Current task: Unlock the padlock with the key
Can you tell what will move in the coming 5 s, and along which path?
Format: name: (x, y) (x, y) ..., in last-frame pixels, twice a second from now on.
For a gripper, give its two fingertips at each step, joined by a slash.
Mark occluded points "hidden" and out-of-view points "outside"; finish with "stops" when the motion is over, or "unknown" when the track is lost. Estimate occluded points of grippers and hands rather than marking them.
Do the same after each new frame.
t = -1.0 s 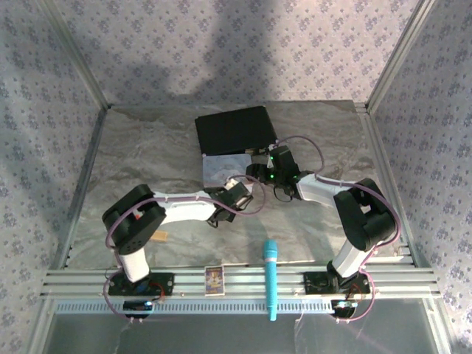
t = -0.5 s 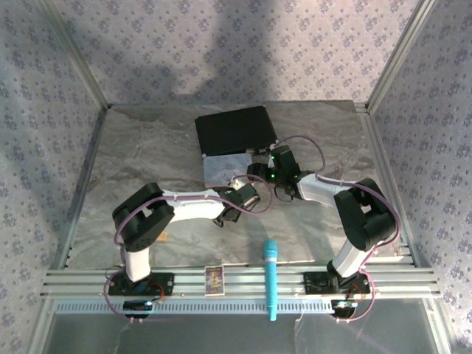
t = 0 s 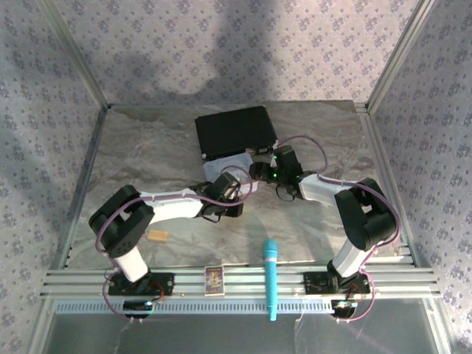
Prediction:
pale blue and pink tin box: (231, 174) (231, 174) (236, 176) (236, 176) (236, 176) (236, 176) (236, 175) (237, 174) (237, 172) stops
small brass padlock with key: hidden hidden (245, 210) (245, 210) (244, 210) (240, 211) hidden (243, 206) (246, 205) (248, 203) (247, 201)
robot's left gripper: (234, 209)/(240, 210) (238, 214)/(250, 216) (231, 204)/(246, 206) (213, 192)/(228, 191) (208, 192)/(223, 191) (206, 193)/(221, 192) (204, 193)/(219, 193) (201, 192)/(217, 192) (218, 169)/(231, 179) (231, 172)/(238, 184) (234, 174)/(240, 185)
robot's right gripper: (253, 171)/(268, 174) (253, 171)/(268, 174) (260, 174)/(280, 176) (258, 188)/(273, 185) (247, 206)/(256, 203) (241, 209)/(255, 204) (239, 210)/(249, 206) (242, 206)/(243, 205) (248, 204)/(249, 204) (249, 203)/(249, 203) (248, 199)/(249, 200)

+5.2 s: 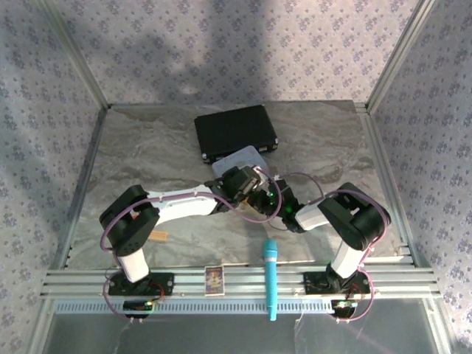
pale blue and pink tin box: (240, 169) (240, 167) (239, 167) (234, 166) (227, 166) (223, 168) stops
small brass padlock with key: (247, 200) hidden hidden (262, 191) (273, 198) (286, 205) stops
robot's left gripper: (235, 175)/(242, 186) (238, 186)/(243, 197) (237, 185)/(242, 195) (221, 179)/(229, 190) (200, 173)/(213, 183) (191, 173)/(208, 181) (161, 160)/(190, 161) (125, 174)/(152, 168) (122, 178)/(148, 171) (128, 173)/(153, 168) (128, 171)/(154, 166)
robot's right gripper: (249, 198)/(249, 198) (255, 190)/(255, 190) (263, 181)/(263, 181) (264, 191)/(264, 191) (274, 196)/(275, 196) (287, 202)/(295, 203) (289, 184)/(315, 184) (316, 166)/(343, 168) (322, 171)/(348, 175) (318, 168)/(344, 171) (318, 168)/(344, 170)

